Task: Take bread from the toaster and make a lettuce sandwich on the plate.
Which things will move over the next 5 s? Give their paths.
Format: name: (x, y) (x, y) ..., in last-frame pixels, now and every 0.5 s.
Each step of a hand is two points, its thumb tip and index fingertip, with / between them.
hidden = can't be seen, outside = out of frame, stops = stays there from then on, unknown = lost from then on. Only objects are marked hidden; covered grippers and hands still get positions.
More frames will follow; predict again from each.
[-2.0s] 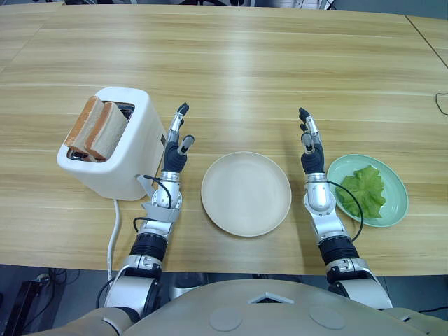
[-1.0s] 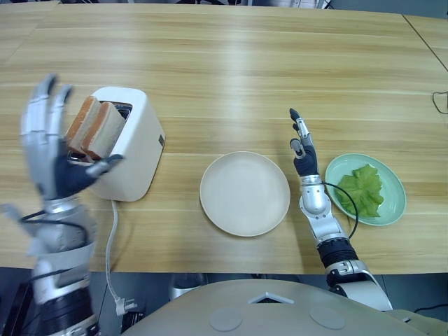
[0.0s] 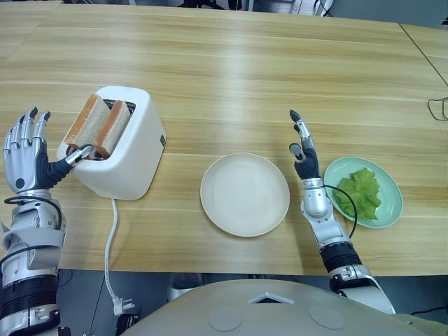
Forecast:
slice of white bread: (91, 127) (93, 124) (69, 74) (214, 146) (249, 195) (247, 195) (246, 194) stops
green lettuce leaf: (361, 192) (361, 192) (361, 192) (361, 192) (361, 192) (365, 191) (373, 190) (358, 175) (275, 166) (240, 181) (245, 180)
mint green plate: (367, 190) (367, 190) (367, 190) (367, 190) (367, 190) (369, 190) (376, 190) stops
left robot hand: (92, 147)/(48, 113) (88, 135)/(67, 122) (46, 87)/(26, 80) (196, 142)/(184, 128) (238, 186)/(233, 168) (234, 189)/(228, 158) (227, 180)/(217, 140) (214, 169)/(200, 122) (170, 153)/(133, 97) (123, 142)/(70, 89) (114, 140)/(84, 111)
right robot hand: (293, 146)/(292, 111) (293, 146)/(292, 111) (291, 143)/(293, 111) (340, 134)/(349, 98) (391, 155)/(414, 116) (376, 193)/(399, 164) (376, 194)/(386, 172) (355, 182)/(359, 166) (275, 174)/(275, 157) (241, 193)/(237, 172) (244, 206)/(239, 171)

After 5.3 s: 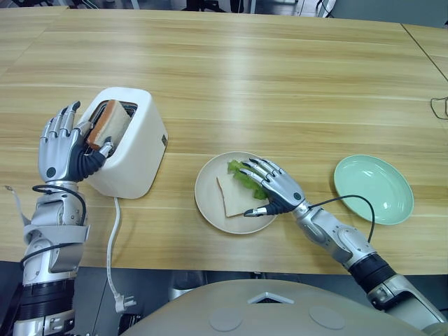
slice of white bread: (244, 192) (244, 192) (245, 192) (245, 192) (246, 193) (244, 189) (243, 184) (246, 183) (246, 182) (246, 171) (247, 154)
slice of white bread: (111, 129) (152, 139) (192, 149) (233, 158) (245, 187) (245, 188) (243, 183) (247, 182) (248, 182) (248, 170) (249, 152)
green lettuce leaf: (249, 179) (250, 179) (252, 180) (253, 180) (252, 177) (251, 173) (250, 168) (252, 167) (252, 167) (252, 157) (253, 140)
beige plate: (239, 192) (239, 192) (239, 192) (239, 192) (239, 192) (238, 189) (237, 185) (240, 184) (240, 184) (241, 172) (243, 153)
left robot hand: (109, 139)/(92, 124) (145, 143)/(131, 128) (180, 146)/(171, 133) (216, 149)/(210, 137) (231, 172)/(227, 162) (226, 167)/(219, 145) (216, 154)/(204, 119) (203, 181)/(193, 153) (217, 232)/(220, 221) (228, 235)/(232, 225) (233, 211)/(235, 199)
right robot hand: (245, 214)/(240, 170) (255, 206)/(255, 156) (266, 198)/(270, 143) (276, 190)/(284, 129) (260, 219)/(257, 158) (249, 224)/(243, 173) (239, 223)/(231, 184) (262, 206)/(254, 181) (267, 226)/(261, 214) (255, 231)/(252, 222) (249, 206)/(247, 195)

